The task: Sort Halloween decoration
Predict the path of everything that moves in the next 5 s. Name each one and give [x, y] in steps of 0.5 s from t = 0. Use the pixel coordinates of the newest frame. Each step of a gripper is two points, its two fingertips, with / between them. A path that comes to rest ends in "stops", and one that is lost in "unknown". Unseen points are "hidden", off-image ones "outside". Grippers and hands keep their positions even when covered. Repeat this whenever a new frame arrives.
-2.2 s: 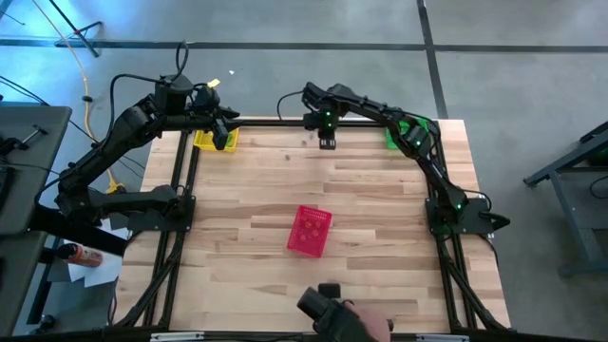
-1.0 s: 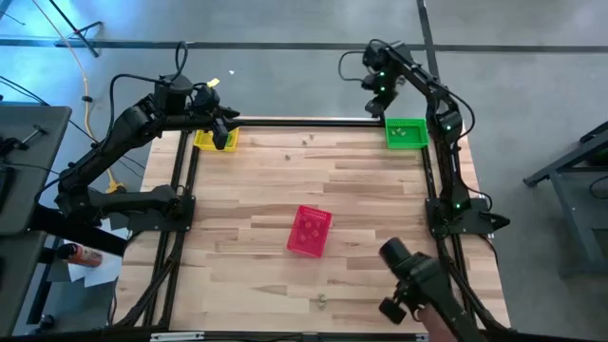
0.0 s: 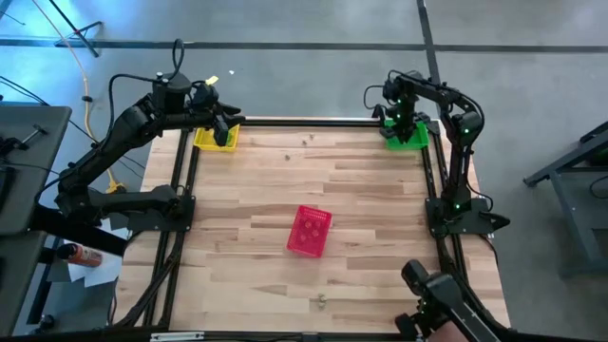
robot's left gripper: [240, 111]/[244, 118] [240, 112]/[244, 118] [240, 112]/[244, 118] [240, 112]/[244, 118] [240, 111]/[244, 118] [243, 112]/[248, 119] [249, 118]/[253, 122] [251, 134]/[253, 140] [253, 147]/[255, 153] stops
robot's right gripper: [402, 145]/[405, 144] [394, 138]/[397, 137] [394, 135]/[398, 135] [396, 137]/[404, 135] [376, 94]/[384, 92] [356, 120]/[359, 112] [333, 174]/[331, 163] [339, 278]/[335, 264] [330, 313]/[324, 300] stops

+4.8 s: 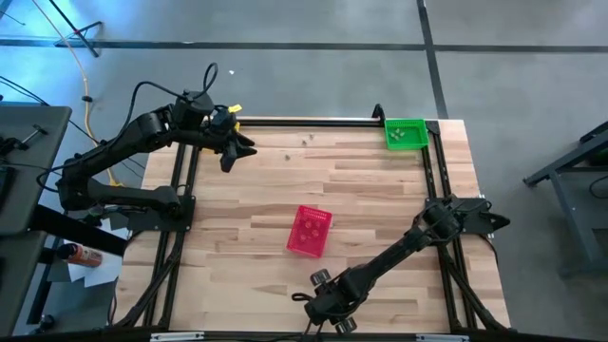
robot's right gripper: [328, 315]/[322, 303] [328, 315]/[322, 303] [326, 313]/[320, 301] [325, 310]/[320, 298] [322, 305]/[319, 297] [320, 301]/[318, 296] [319, 299]/[319, 298] [319, 300]/[319, 299] [323, 296]/[323, 296] [323, 283]/[323, 283] [315, 227]/[315, 227]

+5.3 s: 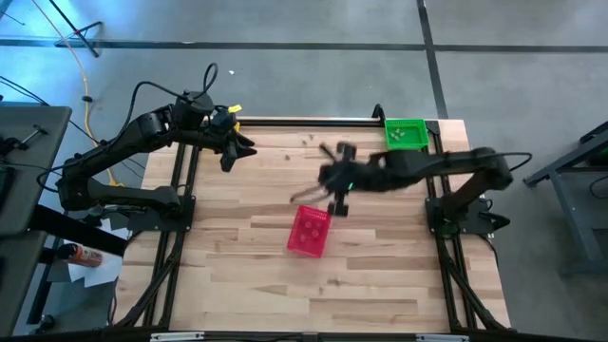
small gray skull decoration: hidden hidden [318, 116] hidden hidden hidden [394, 138] [393, 141] [393, 142] [393, 142] hidden
robot's left gripper: [253, 145]/[255, 152] [284, 119]/[286, 127] [306, 125]/[307, 134] [306, 117]/[307, 127] [290, 99]/[292, 108] [281, 75]/[284, 83] [271, 59]/[275, 68] [268, 56]/[272, 65] [271, 68]/[275, 75] [280, 97]/[281, 105] [279, 111]/[279, 118]
robot's right gripper: [320, 181]/[320, 181] [323, 138]/[323, 137] [318, 118]/[318, 117] [318, 117]/[318, 116] [359, 103]/[359, 102] [397, 127]/[397, 127] [399, 129]/[400, 129] [397, 126]/[404, 129] [361, 74]/[366, 72] [321, 114]/[321, 104] [311, 119]/[313, 109]

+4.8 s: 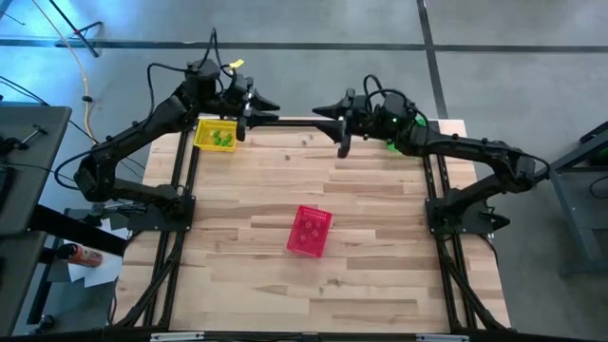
small gray skull decoration: [287, 157] [287, 157] [287, 157] [287, 157] [287, 157] [287, 156] [286, 150] [290, 126] [296, 100] [298, 96] [300, 92]
robot's left gripper: [279, 109]/[278, 117] [280, 113]/[281, 122] [286, 133]/[284, 141] [289, 153]/[287, 159] [289, 153]/[287, 160] [287, 157]/[287, 159] [287, 151]/[287, 151] [289, 125]/[289, 126] [297, 101]/[296, 101] [300, 95]/[300, 96] [301, 93]/[301, 93]
robot's right gripper: [311, 121]/[313, 111] [315, 111]/[318, 102] [316, 113]/[319, 104] [316, 118]/[320, 110] [317, 120]/[320, 112] [317, 120]/[320, 113] [317, 120]/[320, 112] [316, 107]/[318, 98] [306, 113]/[308, 100] [299, 103]/[303, 85] [292, 104]/[295, 88]

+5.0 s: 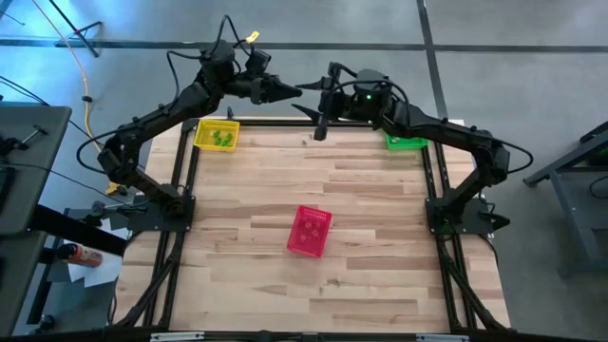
small gray skull decoration: [300, 92] [300, 92] [300, 92] [301, 90] [301, 87] [310, 80] hidden hidden hidden hidden [402, 130]
robot's left gripper: [301, 93]/[301, 93] [301, 93]/[300, 93] [299, 91]/[299, 91] [300, 91]/[298, 92] [296, 84]/[295, 85] [285, 77]/[284, 79] [274, 89]/[277, 92] [274, 91]/[277, 94] [272, 99]/[274, 102] stops
robot's right gripper: [292, 104]/[295, 88] [293, 97]/[296, 87] [294, 94]/[295, 89] [294, 94]/[295, 89] [295, 93]/[296, 88] [307, 81]/[309, 76] [359, 76]/[362, 73] [405, 107]/[409, 106] [401, 126]/[405, 125] [405, 132]/[409, 132] [400, 130]/[404, 130]

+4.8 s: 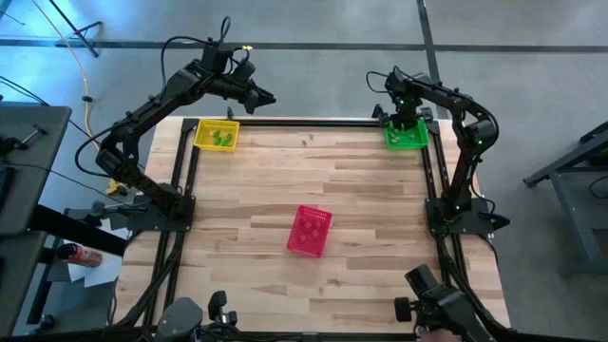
robot's left gripper: [272, 97]/[274, 101] [272, 97]/[274, 101] [271, 97]/[274, 101] [268, 93]/[270, 98] [280, 89]/[281, 94] [288, 108]/[288, 114] [274, 149]/[275, 153] [268, 170]/[267, 175] stops
robot's right gripper: [400, 131]/[403, 130] [401, 130]/[405, 130] [394, 126]/[405, 125] [349, 66]/[355, 63] [319, 94]/[318, 84] [320, 113]/[317, 104] [339, 208]/[336, 196] [333, 273]/[345, 265] [336, 286]/[348, 280] stops

